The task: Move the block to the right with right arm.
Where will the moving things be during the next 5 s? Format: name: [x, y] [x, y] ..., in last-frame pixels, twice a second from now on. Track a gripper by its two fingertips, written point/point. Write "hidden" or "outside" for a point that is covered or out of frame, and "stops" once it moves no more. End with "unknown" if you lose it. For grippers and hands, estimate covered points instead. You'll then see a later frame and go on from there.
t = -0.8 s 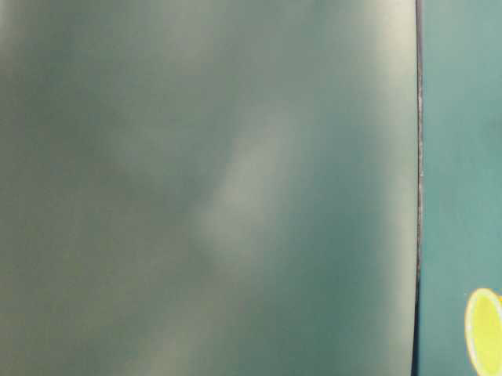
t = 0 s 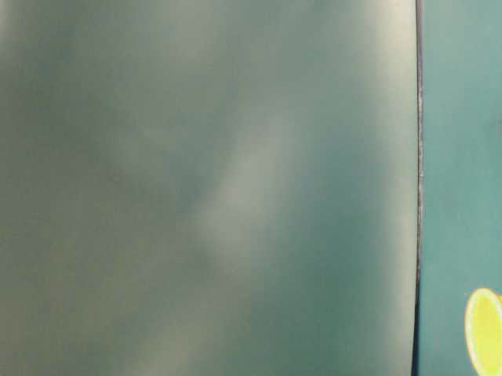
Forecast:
orange block: hidden hidden hidden hidden hidden [483, 52] [424, 41] hidden hidden hidden hidden
black robot gripper: outside [277, 31]/[268, 40] [450, 62]/[430, 73] [487, 58]/[482, 68] [500, 56]/[500, 67] [500, 56]/[497, 65] [445, 45]/[433, 55] outside outside outside outside

